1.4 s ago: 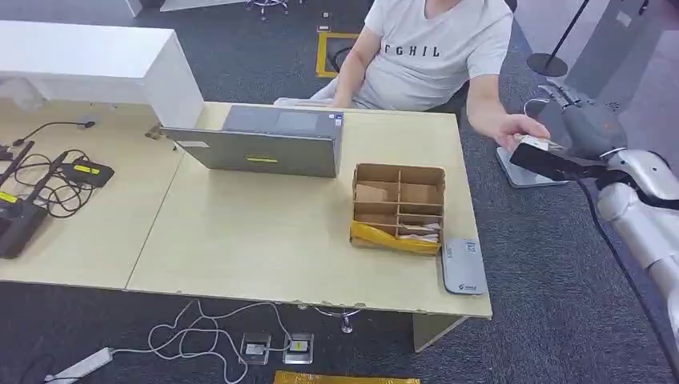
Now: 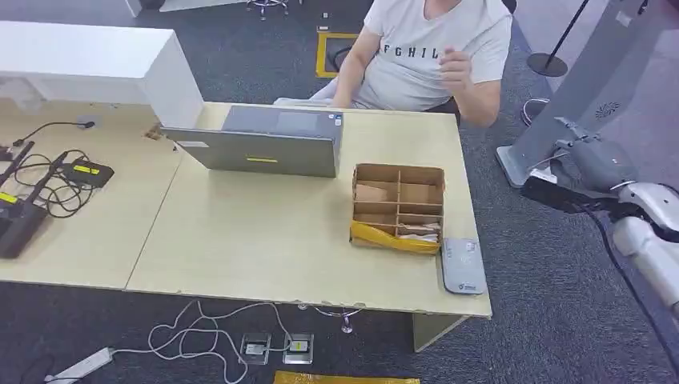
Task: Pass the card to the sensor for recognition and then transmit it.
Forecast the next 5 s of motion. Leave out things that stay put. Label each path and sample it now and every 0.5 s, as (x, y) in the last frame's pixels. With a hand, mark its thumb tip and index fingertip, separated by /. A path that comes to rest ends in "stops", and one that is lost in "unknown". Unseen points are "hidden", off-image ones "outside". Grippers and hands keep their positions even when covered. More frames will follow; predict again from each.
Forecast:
yellow patterned card: (550, 161) (515, 204) (502, 232) (495, 248) (486, 256) (480, 261) (484, 269) (499, 250) (540, 191) (516, 169) (490, 169)
robot hand: (558, 159)/(555, 144) (527, 202)/(521, 187) (513, 230)/(506, 215) (505, 247)/(498, 232) (497, 254)/(489, 241) (488, 264)/(477, 253) (487, 274)/(475, 262) (504, 255)/(494, 241) (545, 196)/(534, 184) (521, 173)/(508, 161) (496, 173)/(484, 161)
human hand: (446, 51)/(439, 58) (408, 10)/(401, 14) (404, 2)/(396, 4) (405, 1)/(398, 2) (406, 2)/(400, 4) (408, 6)/(404, 14) (405, 8)/(401, 19) (402, 8)/(397, 18) (399, 50)/(391, 60) (446, 105)/(451, 140) (455, 133)/(461, 163)

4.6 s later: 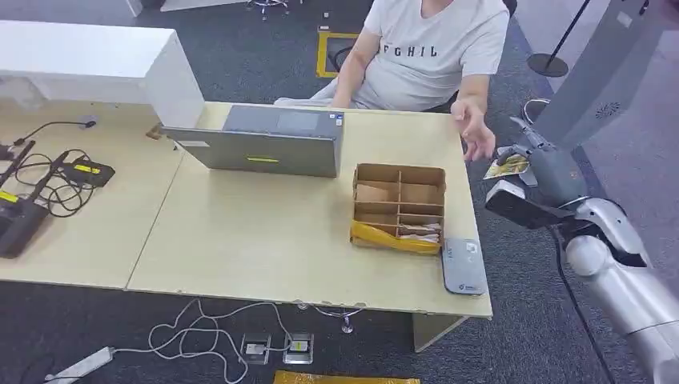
yellow patterned card: (507, 167) (485, 170) (443, 137) (394, 93) (384, 106) (385, 93) (415, 36) (428, 17) (404, 70) hidden hidden
robot hand: (512, 171)/(500, 159) (492, 174)/(480, 161) (480, 181)/(467, 154) (485, 192)/(471, 144) (480, 215)/(475, 161) (452, 252)/(463, 186) (427, 258)/(440, 194) (411, 257)/(424, 195) (403, 251)/(413, 192) (405, 247)/(415, 187) (414, 244)/(425, 183)
human hand: (457, 117)/(466, 157) (454, 137)/(460, 164) (435, 121)/(435, 136) (400, 88)/(393, 97) (382, 98)/(373, 108) (383, 79)/(376, 88) (415, 28)/(407, 27) (428, 11)/(421, 6) (402, 64)/(396, 67) (382, 108)/(377, 116) (380, 123)/(375, 133)

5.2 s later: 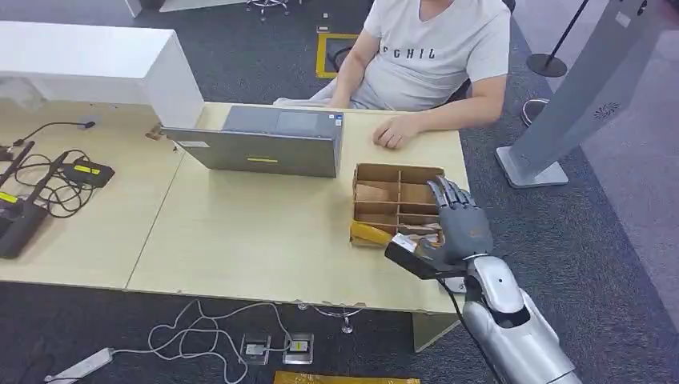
robot hand: (417, 243)/(429, 181) (415, 244)/(423, 183) (413, 246)/(417, 185) (412, 247)/(412, 187) (412, 248)/(411, 191) (411, 248)/(411, 191) (411, 248)/(411, 192) (412, 247)/(413, 191) (412, 243)/(413, 185) (412, 242)/(412, 184) (413, 246)/(413, 189)

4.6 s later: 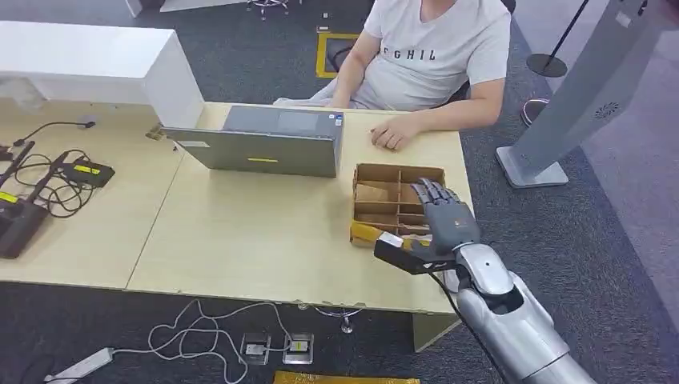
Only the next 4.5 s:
brown card: (418, 227) (418, 227) (418, 227) (422, 215) (429, 181) (454, 123) (444, 123) (438, 125) (432, 105) (402, 119)
robot hand: (412, 243)/(412, 185) (414, 247)/(414, 190) (415, 230)/(419, 214) (418, 215)/(420, 202) (425, 182)/(421, 171) (454, 122)/(447, 111) (442, 123)/(438, 109) (439, 134)/(440, 110) (450, 151)/(454, 95) (470, 151)/(472, 87)
human hand: (377, 129)/(372, 141) (377, 129)/(372, 141) (377, 129)/(372, 141) (376, 127)/(373, 139) (375, 120)/(374, 135) (408, 93)/(410, 108) (428, 92)/(424, 125) (435, 108)/(440, 117) (429, 101)/(420, 111) (395, 118)/(396, 125)

